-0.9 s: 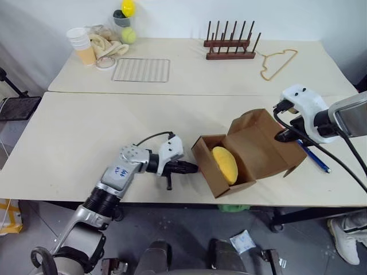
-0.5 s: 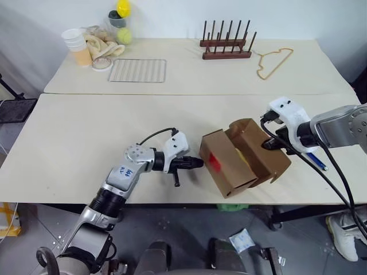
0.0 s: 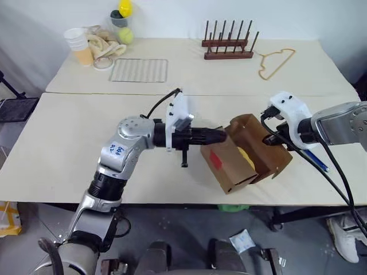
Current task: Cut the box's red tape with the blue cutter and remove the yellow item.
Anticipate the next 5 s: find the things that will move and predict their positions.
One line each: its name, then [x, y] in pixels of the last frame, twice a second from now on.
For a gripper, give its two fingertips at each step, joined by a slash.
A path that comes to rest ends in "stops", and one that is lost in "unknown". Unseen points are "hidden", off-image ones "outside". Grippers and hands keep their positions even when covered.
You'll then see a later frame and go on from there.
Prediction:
brown cardboard box: [245, 153] [248, 152] [249, 150] [247, 154] [244, 156] [241, 158] [235, 157] [243, 158] [242, 158] [244, 160] [248, 156]
yellow plush toy: [238, 160] [240, 160] [237, 161] [229, 164] [221, 165] [212, 167] [208, 167] [214, 167] [212, 168] [211, 170] [218, 164]
left gripper: [226, 137]/[226, 134] [239, 163]/[239, 160] [226, 167]/[226, 164] [208, 170]/[208, 166] [197, 168]/[195, 157] [178, 163]/[174, 142] [111, 184]/[101, 163] [154, 159]/[150, 131] [220, 170]/[224, 144] [214, 172]/[221, 156] [221, 161]/[222, 156]
right gripper: [263, 141]/[265, 139] [264, 140]/[267, 138] [266, 138]/[269, 136] [273, 145]/[276, 143] [264, 148]/[273, 143] [257, 143]/[276, 132] [263, 160]/[269, 128] [276, 171]/[284, 137] [274, 176]/[284, 144] [270, 183]/[280, 151] [270, 177]/[281, 146]

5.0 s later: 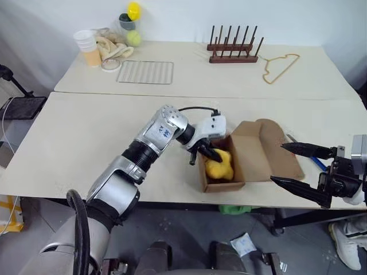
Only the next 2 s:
brown cardboard box: [248, 156] [231, 148] [229, 148] [226, 149] [224, 149]
yellow plush toy: [218, 164] [241, 82] [95, 130] [97, 136] [100, 142]
left gripper: [221, 161]/[222, 156] [237, 77]/[233, 72] [93, 130]/[89, 127] [83, 143]/[71, 131] [73, 155]/[52, 136]
right gripper: [270, 177]/[281, 146] [265, 168]/[278, 138] [226, 163]/[235, 129] [237, 162]/[245, 130] [247, 162]/[255, 131]

